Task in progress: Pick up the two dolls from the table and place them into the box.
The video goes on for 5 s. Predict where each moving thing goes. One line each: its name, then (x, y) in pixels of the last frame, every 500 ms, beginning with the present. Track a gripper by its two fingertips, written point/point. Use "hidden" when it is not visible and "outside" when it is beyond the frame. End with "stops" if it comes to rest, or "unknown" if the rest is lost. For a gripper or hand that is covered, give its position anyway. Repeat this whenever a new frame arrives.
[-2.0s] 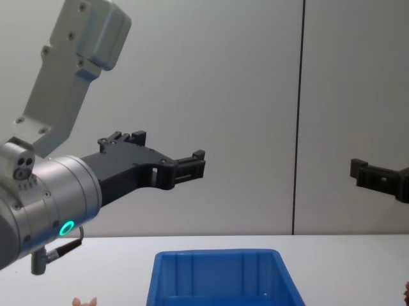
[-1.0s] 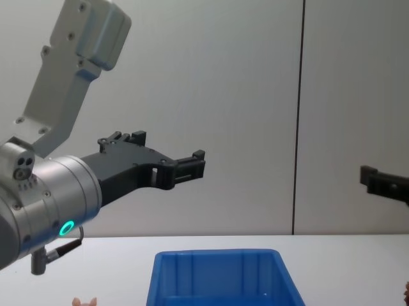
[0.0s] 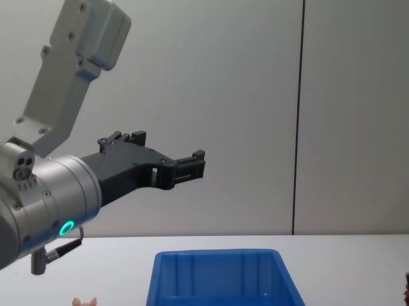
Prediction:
brown toy lion: (407, 294) (407, 294) (407, 294) (407, 291) (393, 264) (346, 223) (291, 241) (275, 293) hidden hidden hidden
right gripper: (408, 281)/(408, 260) outside outside outside outside (348, 234)/(366, 224) (282, 227)/(305, 214) (254, 239)/(290, 220) (284, 250)/(330, 226) (327, 282)/(373, 259) (343, 305)/(389, 284)

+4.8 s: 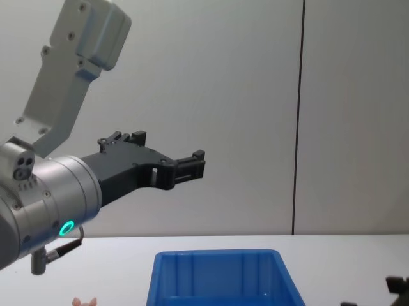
left gripper: (141, 137)/(200, 156) (141, 137)/(200, 156) (141, 137)/(200, 156) (141, 137)/(200, 156) (141, 137)/(200, 156) (141, 137)/(200, 156) (141, 137)/(200, 156) (141, 137)/(200, 156) (141, 137)/(200, 156) (111, 165)/(173, 185) (82, 193)/(146, 214)
right gripper: (343, 305)/(389, 284) outside outside outside outside (267, 243)/(287, 231) (227, 259)/(261, 235) (249, 249)/(293, 219) (307, 245)/(351, 220) (320, 245)/(364, 221) (332, 245)/(377, 222)

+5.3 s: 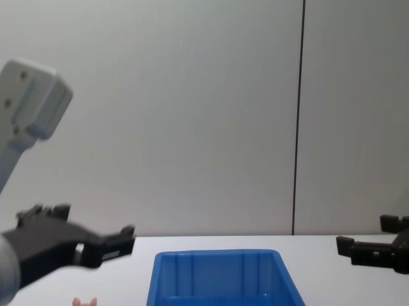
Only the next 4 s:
pink toy pig: (84, 303) hidden (84, 303) (86, 303) (90, 301) (102, 282) (130, 232) (184, 268) (238, 303)
left gripper: (64, 210)/(130, 231) (49, 257)/(115, 277) (53, 293)/(117, 302) outside outside (79, 290)/(107, 292) (108, 219)/(137, 231) (135, 180)/(179, 198) (162, 142)/(221, 164)

